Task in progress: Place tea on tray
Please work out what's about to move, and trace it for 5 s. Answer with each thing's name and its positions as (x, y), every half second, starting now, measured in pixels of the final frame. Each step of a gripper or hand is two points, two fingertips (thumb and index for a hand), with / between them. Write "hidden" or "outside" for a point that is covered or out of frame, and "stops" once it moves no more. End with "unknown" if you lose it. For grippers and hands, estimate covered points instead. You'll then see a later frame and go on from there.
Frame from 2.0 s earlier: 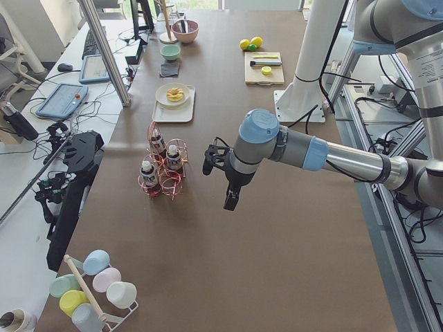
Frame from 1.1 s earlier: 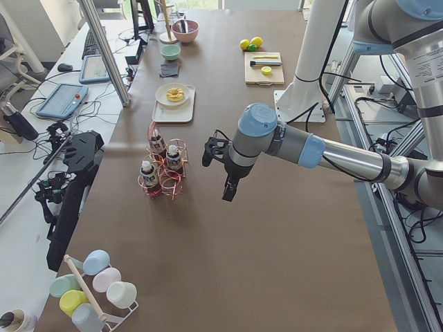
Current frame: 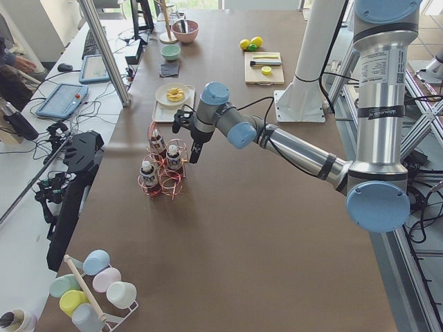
tea bottle with white cap: (174, 161) (174, 161) (174, 161) (174, 161) (174, 160) (173, 155) (173, 150) (187, 132) (204, 112) (222, 92) (228, 91)
hand on the left: (34, 65)/(36, 68) (51, 68)/(54, 68) (65, 71)/(71, 68) stops
hand on the right: outside outside (87, 30)/(91, 29) (87, 30)/(92, 29) (86, 32)/(91, 30) (80, 36)/(87, 34) (74, 40)/(82, 39) (77, 39)/(84, 37) (81, 37)/(88, 35) (85, 35)/(91, 32) (86, 34)/(92, 32)
robot's left gripper: (192, 162)/(196, 145) (179, 153)/(184, 137) (175, 153)/(181, 138) (174, 156)/(180, 143) (173, 157)/(177, 146) (171, 154)/(174, 148) (172, 143)/(174, 138) (181, 123)/(182, 117) (206, 97)/(206, 92) (222, 79)/(223, 75) (228, 76)/(228, 72)

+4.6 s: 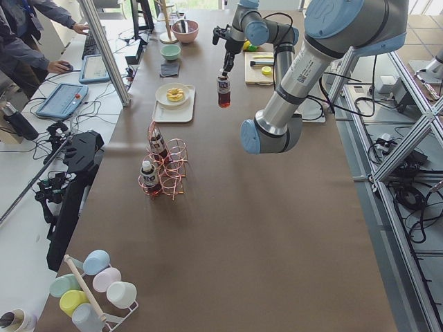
tea bottle with white cap: (224, 90) (229, 91) (235, 92) (237, 93) (238, 92) (238, 92) (238, 92) (238, 92) (238, 92) (237, 92) (233, 90)
hand on the right: (86, 35)/(91, 32) (86, 34)/(92, 32) (87, 33)/(92, 31) (86, 34)/(92, 33) (85, 37)/(92, 36) (83, 41)/(92, 39) (82, 45)/(92, 43) (79, 45)/(89, 44) (74, 48)/(83, 47) (71, 49)/(79, 49) (75, 47)/(84, 45)
robot's left gripper: (223, 77)/(223, 73) (229, 77)/(229, 73) (236, 80)/(235, 76) (237, 81)/(237, 75) (234, 80)/(235, 69) (219, 92)/(220, 81) (205, 113)/(209, 100) (198, 133)/(204, 119) (197, 135)/(203, 120) (198, 138)/(204, 122) (199, 141)/(205, 126)
robot's right gripper: (224, 7)/(221, 2) (223, 7)/(220, 3) (223, 7)/(220, 2) (222, 5)/(218, 0) (218, 8)/(215, 4) (216, 22)/(216, 18) (223, 42)/(224, 37) (232, 61)/(234, 54) (237, 74)/(238, 65) (237, 79)/(238, 71) (236, 81)/(237, 74)

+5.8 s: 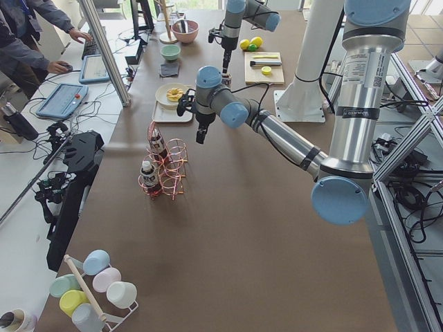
tea bottle with white cap: (226, 89) (204, 94) (181, 99) (174, 100) stops
hand on the right: (82, 43)/(91, 41) (81, 45)/(91, 43) (80, 47)/(91, 46) (81, 47)/(91, 46) (81, 47)/(91, 46) (78, 48)/(86, 48) (73, 49)/(79, 50) (67, 47)/(71, 49) (62, 44)/(63, 48) (56, 42)/(55, 46) outside
robot's left gripper: (201, 143)/(207, 127) (219, 159)/(223, 141) (224, 169)/(227, 150) (224, 169)/(227, 150) (224, 170)/(227, 150) (223, 168)/(225, 148) (225, 179)/(231, 157) (233, 186)/(239, 165) (232, 198)/(238, 176) (235, 223)/(237, 199) (235, 232)/(239, 207)
robot's right gripper: (223, 74)/(223, 71) (190, 77)/(191, 74) (174, 85)/(176, 81) (168, 87)/(170, 83) (166, 87)/(170, 81) (176, 70)/(181, 62) (192, 31)/(192, 24) (211, 3)/outside outside outside outside

